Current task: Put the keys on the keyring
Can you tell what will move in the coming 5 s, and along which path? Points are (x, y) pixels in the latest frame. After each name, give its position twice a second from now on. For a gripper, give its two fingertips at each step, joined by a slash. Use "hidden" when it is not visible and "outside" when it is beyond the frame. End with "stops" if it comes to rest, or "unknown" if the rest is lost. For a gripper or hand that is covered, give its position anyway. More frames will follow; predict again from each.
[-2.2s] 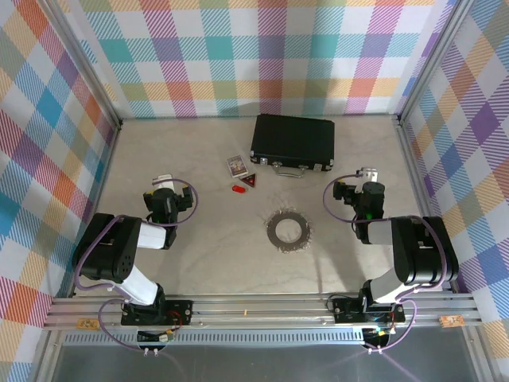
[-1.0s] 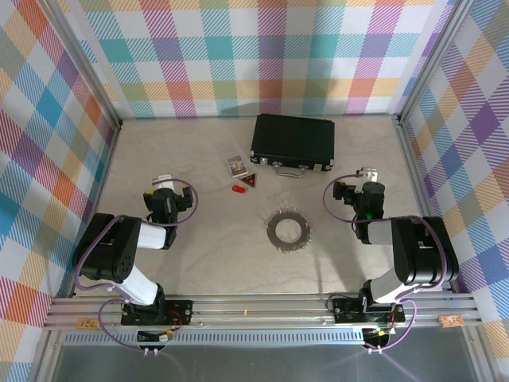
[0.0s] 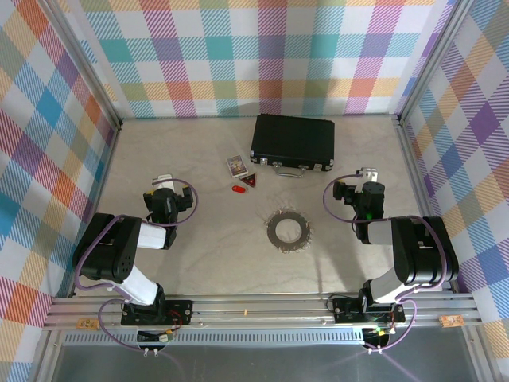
robot's left gripper: (155, 191)/(182, 187) (155, 191)/(182, 187) (155, 191)/(182, 187) (155, 191)/(182, 187) (155, 191)/(182, 187) (155, 191)/(182, 187) (155, 191)/(182, 187) (155, 191)/(182, 187) (155, 191)/(182, 187) (153, 185)/(180, 181) (160, 180)/(187, 172)
robot's right gripper: (342, 181)/(368, 183) (342, 181)/(368, 183) (342, 181)/(368, 183) (342, 181)/(368, 183) (342, 181)/(368, 183) (342, 181)/(368, 183) (342, 181)/(368, 183) (342, 181)/(368, 183) (342, 181)/(368, 183) (342, 176)/(370, 177) (338, 168)/(365, 175)

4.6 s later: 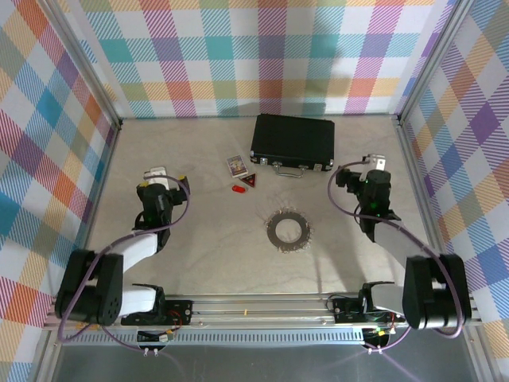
robot's left gripper: (151, 182)/(179, 178) (165, 183)/(192, 174) (202, 205)/(228, 203) (239, 213)/(257, 213) (252, 232)/(267, 236) (276, 243)/(287, 249) (288, 245)/(297, 250) (284, 248)/(290, 251) stops
robot's right gripper: (345, 167)/(373, 171) (328, 177)/(355, 182) (300, 203)/(325, 203) (292, 212)/(315, 212) (295, 223)/(317, 224) (311, 214)/(332, 221) (315, 213)/(334, 222) stops

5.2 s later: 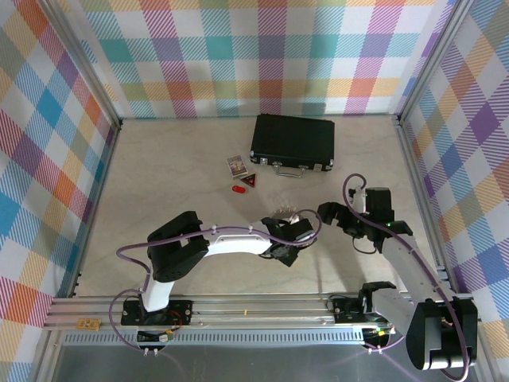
metal ring disc with keyrings: (288, 231) (287, 229) (286, 228) (276, 241) (274, 236) (274, 237) (279, 246) (280, 257) (284, 257) stops
robot's left gripper: (282, 248)/(289, 253) (283, 249)/(284, 250) (278, 243)/(278, 243) (277, 223)/(278, 223) (277, 219)/(277, 219) (277, 231)/(277, 232) (280, 241)/(280, 242) (280, 239)/(280, 240) (282, 239)/(282, 239) stops
robot's right gripper: (318, 213)/(338, 222) (318, 213)/(338, 222) (321, 215)/(341, 223) (315, 208)/(331, 211) (306, 222)/(311, 210) (300, 243)/(297, 228) (291, 249)/(289, 236) (288, 249)/(286, 237) (289, 243)/(288, 233) (288, 242)/(287, 235) (287, 239)/(286, 236)

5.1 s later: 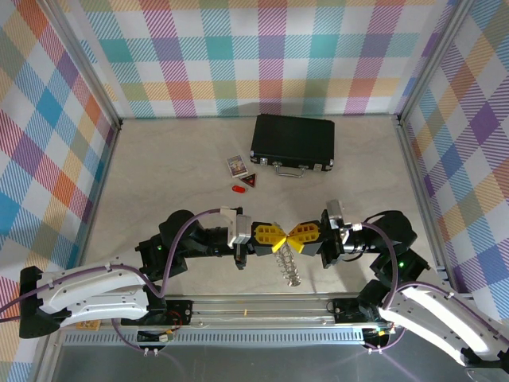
metal ring disc with keyrings: (285, 255) (285, 250) (274, 250) (268, 255) (266, 245) (266, 244) (259, 251) (263, 255) stops
robot's left gripper: (285, 238)/(285, 238) (270, 222)/(273, 235) (264, 223)/(267, 236) (262, 227)/(265, 238) (263, 234)/(265, 241) (263, 239)/(263, 240) (260, 243)/(260, 244) (263, 244)/(263, 245) (265, 245)/(265, 245) (266, 246)/(266, 246) (258, 233)/(260, 244)
robot's right gripper: (287, 238)/(287, 238) (287, 232)/(287, 232) (274, 233)/(274, 233) (269, 239)/(269, 239) (268, 240)/(268, 240) (267, 240)/(267, 240) (274, 242)/(276, 230) (273, 249)/(274, 235) (269, 249)/(269, 241) (269, 245)/(269, 245) (269, 242)/(269, 242)

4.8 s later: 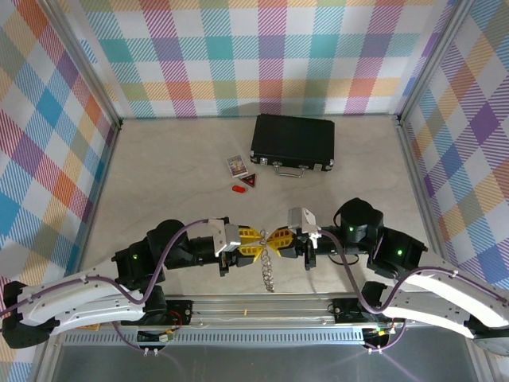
metal ring disc with keyrings: (266, 260) (265, 251) (265, 251) (265, 257) (264, 260) (262, 258) (256, 254) (249, 252) (244, 255) (240, 257) (236, 252)
robot's left gripper: (262, 238)/(264, 248) (261, 238)/(263, 246) (261, 238)/(264, 247) (263, 240)/(264, 245) (264, 243)/(264, 243) (263, 240)/(263, 240) (253, 243)/(253, 244) (244, 244)/(245, 245) (239, 244)/(239, 244) (236, 242)/(237, 243) (230, 236)/(230, 236)
robot's right gripper: (268, 243)/(268, 243) (268, 243)/(268, 243) (268, 244)/(268, 244) (268, 245)/(268, 245) (269, 245)/(269, 245) (269, 250)/(271, 233) (271, 231)/(282, 201) (265, 188)/(285, 176) (254, 180)/(275, 173) (247, 179)/(267, 173) (242, 180)/(259, 176)

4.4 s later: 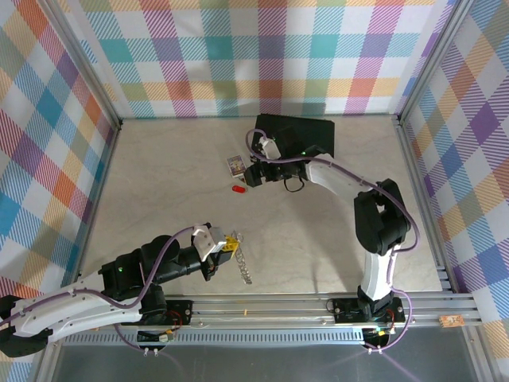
metal ring disc with keyrings: (241, 258) (236, 253) (232, 248) (228, 244) (228, 243) (228, 242) (228, 241) (228, 240) (226, 238) (228, 240) (230, 242)
red key: (239, 189) hidden hidden hidden hidden hidden hidden hidden (278, 225) hidden hidden
robot's left gripper: (237, 243)/(237, 243) (230, 236)/(230, 237) (228, 233)/(228, 233) stops
robot's right gripper: (248, 179)/(268, 173) (243, 180)/(260, 175) (239, 185)/(253, 182) (234, 193)/(246, 189) (236, 194)/(246, 189) (247, 204)/(257, 199) (268, 227)/(278, 222) (281, 233)/(292, 228) (281, 234)/(290, 228) stops

